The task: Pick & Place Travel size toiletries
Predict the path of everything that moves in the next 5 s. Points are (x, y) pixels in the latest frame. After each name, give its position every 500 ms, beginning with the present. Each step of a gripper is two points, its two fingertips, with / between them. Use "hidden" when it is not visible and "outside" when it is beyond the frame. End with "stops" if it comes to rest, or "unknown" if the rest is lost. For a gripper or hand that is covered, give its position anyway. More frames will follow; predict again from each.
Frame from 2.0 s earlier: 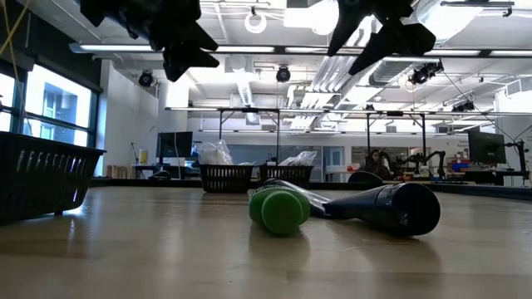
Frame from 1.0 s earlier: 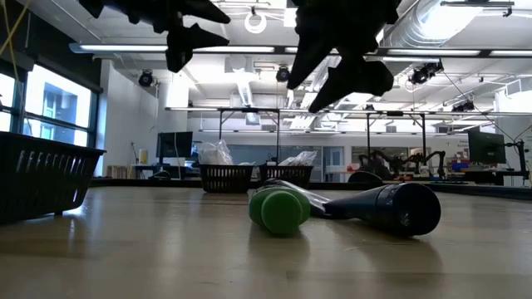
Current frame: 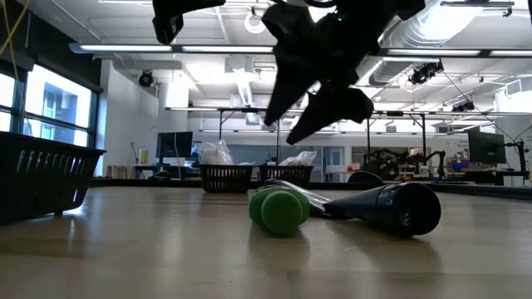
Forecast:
dark blue glossy toiletry tube: (297, 198) (297, 198) (302, 199) (306, 198) (309, 197) (311, 185) (286, 104) (280, 24) hidden hidden hidden
dark blue tube with round cap: (389, 208) (389, 208) (393, 208) (395, 208) (396, 208) (397, 208) (403, 208) stops
robot's left gripper: (226, 2)/outside (225, 4)/outside (225, 6)/outside (225, 7)/outside (224, 9)/outside (223, 4)/outside outside outside (221, 16)/outside (254, 9)/outside (265, 14)/outside
robot's right gripper: (267, 121)/(287, 138) (266, 164)/(287, 175) (262, 182)/(281, 190) (266, 200)/(286, 204) (274, 203)/(285, 205) (276, 190)/(286, 193) (254, 103)/(264, 112) (253, 6)/(261, 19) outside outside outside

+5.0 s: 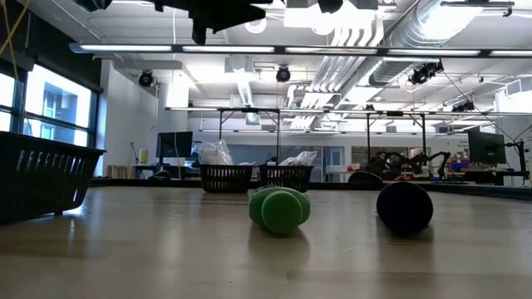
dark blue glossy toiletry tube: hidden hidden (270, 0) (265, 1) (260, 2) (259, 4) (260, 6) (261, 7) (257, 7) (255, 5) hidden
robot's left gripper: (265, 14)/outside outside (269, 0)/outside (269, 3)/outside (267, 20)/(275, 4) (269, 14)/(272, 10) (271, 13)/(271, 12) (271, 15)/(271, 15) (264, 12)/(264, 12) (263, 12)/(263, 12) outside

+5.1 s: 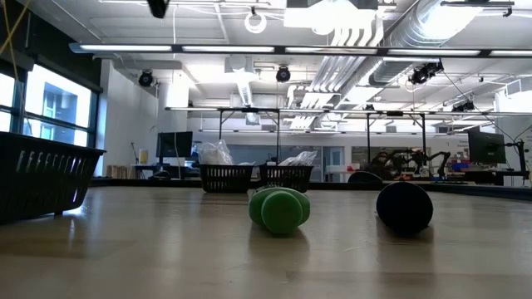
robot's left gripper: outside outside outside outside outside outside outside outside outside outside (146, 43)/(139, 19)

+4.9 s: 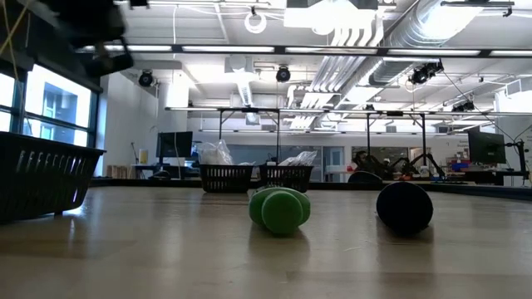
dark blue tube with round cap: (405, 208) (405, 208) (405, 208) (405, 208) (405, 208) (405, 208) (405, 208) (405, 208) (405, 208) (399, 207) (392, 204)
robot's left gripper: (103, 34)/(91, 4) (228, 25)/(228, 11) (216, 34)/(216, 25) (199, 37)/(200, 30) (197, 43)/(199, 36) (197, 44)/(199, 38) (197, 45)/(199, 39) (194, 53)/(195, 46) (192, 56)/(193, 51) stops
robot's right gripper: outside outside (313, 9)/(313, 10) (307, 25)/(308, 26) (318, 36)/(319, 37) (346, 53)/(346, 53) (362, 67)/(369, 77) (392, 114)/(424, 130) (421, 147)/(467, 166) (362, 178)/(429, 212) (357, 198)/(407, 218)

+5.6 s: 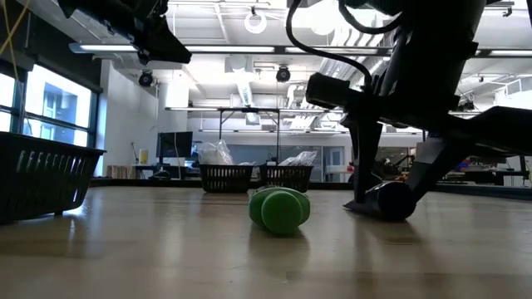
dark blue tube with round cap: (384, 202) (392, 200) (397, 199) (397, 199) (397, 199) (397, 199) (396, 199) (394, 199) (392, 199) (391, 199) (373, 166)
robot's right gripper: (362, 200)/(396, 211) (368, 199)/(400, 206) (384, 160)/(413, 165) (395, 165)/(427, 169) (375, 162)/(422, 172) (382, 195)/(427, 200) (394, 208)/(437, 210) (398, 209)/(424, 211) (396, 209)/(424, 211) (399, 209)/(422, 210) (384, 188)/(404, 191)

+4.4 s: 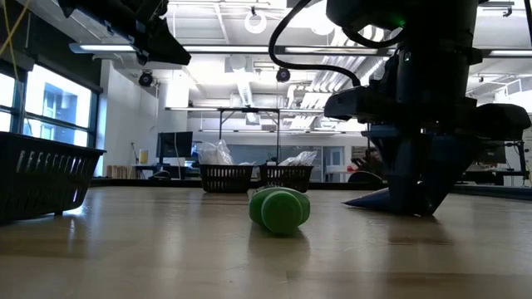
dark blue tube with round cap: (391, 199) (378, 174) (345, 133) (302, 94) (276, 74) (271, 74) (269, 82) stops
robot's left gripper: (188, 62)/(190, 58) (188, 62)/(190, 58) (188, 63)/(191, 57) (191, 70)/(195, 63) (222, 70)/(225, 60) (250, 60)/(252, 48) (253, 64)/(255, 53) (250, 75)/(253, 64) (249, 78)/(253, 67) (250, 77)/(254, 66) (252, 72)/(252, 71)
robot's right gripper: (400, 209)/(421, 210) (391, 197)/(410, 199) (344, 132)/(361, 138) (299, 100)/(311, 105) (269, 83)/(281, 87) (269, 86)/(280, 90) (269, 89)/(280, 92) stops

